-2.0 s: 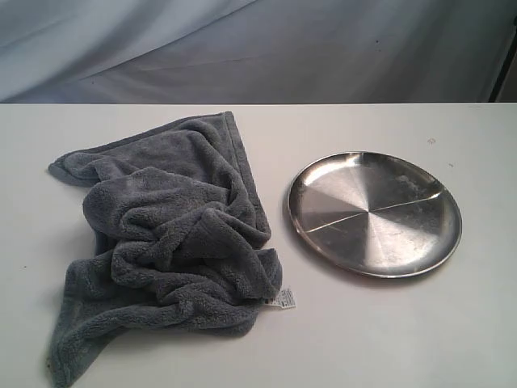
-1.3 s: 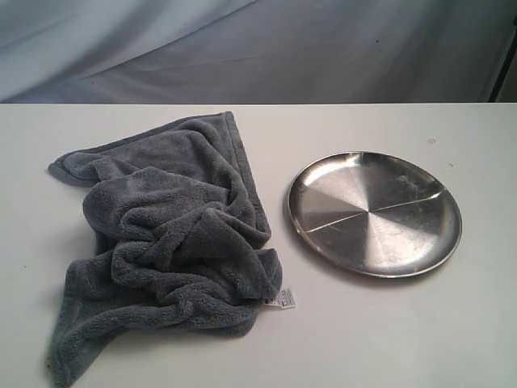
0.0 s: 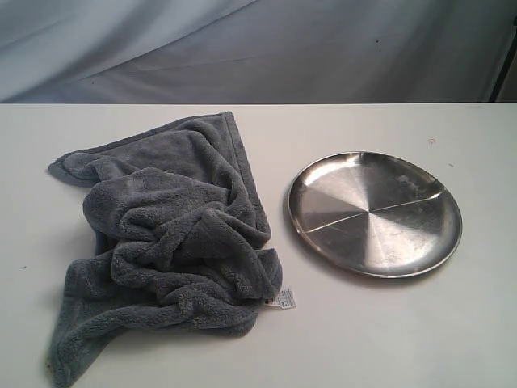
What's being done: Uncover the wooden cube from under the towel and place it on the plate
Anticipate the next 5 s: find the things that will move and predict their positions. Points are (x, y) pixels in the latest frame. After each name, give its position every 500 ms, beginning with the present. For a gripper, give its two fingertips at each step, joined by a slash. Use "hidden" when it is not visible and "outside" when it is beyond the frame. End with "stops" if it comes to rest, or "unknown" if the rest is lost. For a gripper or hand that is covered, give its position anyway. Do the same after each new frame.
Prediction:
robot's right gripper: outside outside outside (474, 181)/(474, 181) (437, 217)/(437, 217) (321, 287)/(321, 287) (170, 246)/(170, 246) (211, 199)/(211, 199) (230, 153)/(230, 153) (114, 199)/(114, 199) (69, 273)/(69, 273)

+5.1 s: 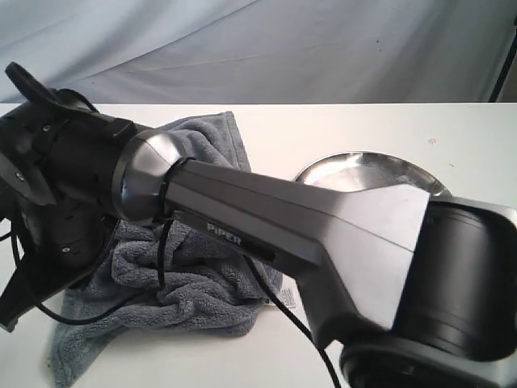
robot's right gripper: (73, 284)/(73, 284) (185, 294)/(185, 294) (283, 232)/(283, 232) (258, 164)/(258, 164) (181, 154)/(181, 154) (99, 191)/(99, 191) (65, 272)/(65, 272) (152, 321)/(152, 321) (262, 257)/(262, 257) (264, 169)/(264, 169) (153, 193)/(153, 193)

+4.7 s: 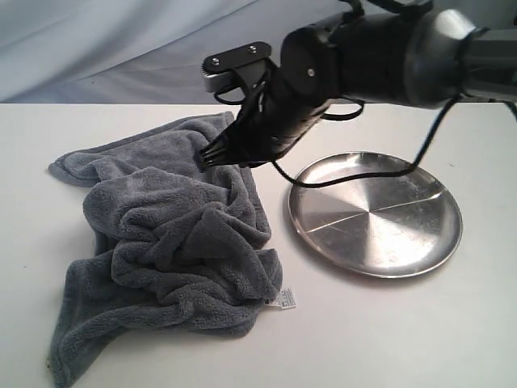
grey towel: (166, 239) (166, 239) (166, 239) (166, 239) (164, 238) (160, 229) (154, 173) (179, 111) (200, 124) (206, 162) (208, 173)
robot's right gripper: (238, 162)/(238, 162) (148, 196)/(152, 194) (133, 212)/(173, 176) (141, 227)/(177, 189) (157, 212)/(160, 209) (136, 141)/(137, 139) (149, 24)/(151, 22) outside outside (203, 122)/(205, 121) (203, 122)/(240, 98)

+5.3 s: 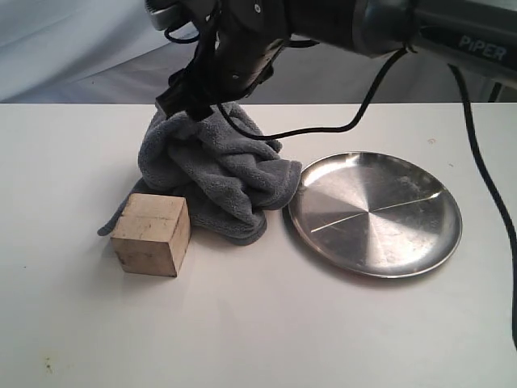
wooden cube: (152, 235) (152, 235) (152, 235) (152, 235) (152, 235) (152, 235) (152, 235) (152, 235) (153, 234) (156, 228) (155, 214)
robot's right gripper: (187, 116)/(228, 91) (112, 206)/(142, 163) (118, 220)/(152, 154) (129, 211)/(164, 153) (133, 234)/(161, 175) (134, 241)/(156, 180) (138, 253)/(159, 192) (143, 263)/(163, 204) (141, 262)/(164, 206) (144, 256)/(164, 211) (143, 232)/(169, 186)

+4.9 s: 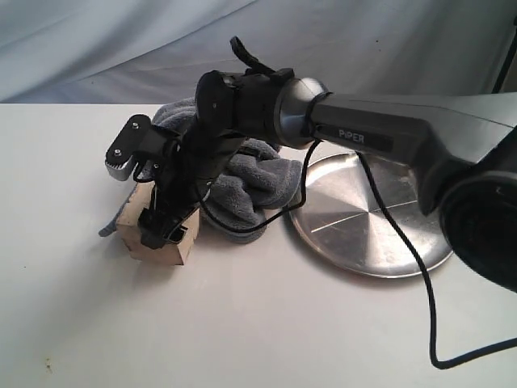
wooden cube: (158, 224) (224, 189) (314, 166) (361, 179) (359, 204) (377, 194) (377, 196) (374, 202) (369, 213) stops
robot's right gripper: (149, 241)/(172, 196) (183, 186)/(228, 146) (295, 167)/(349, 139) (330, 172)/(387, 164) (325, 205)/(377, 195) (351, 191)/(403, 184) (351, 193)/(403, 182) (350, 198)/(401, 184) (343, 210)/(397, 195) (336, 160)/(403, 147) (386, 75)/(434, 69)

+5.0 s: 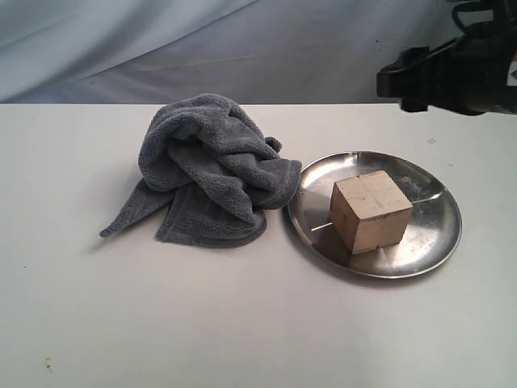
robot's right gripper: (386, 75)/(434, 69) (479, 18)/(480, 18) outside outside outside outside outside outside outside stops

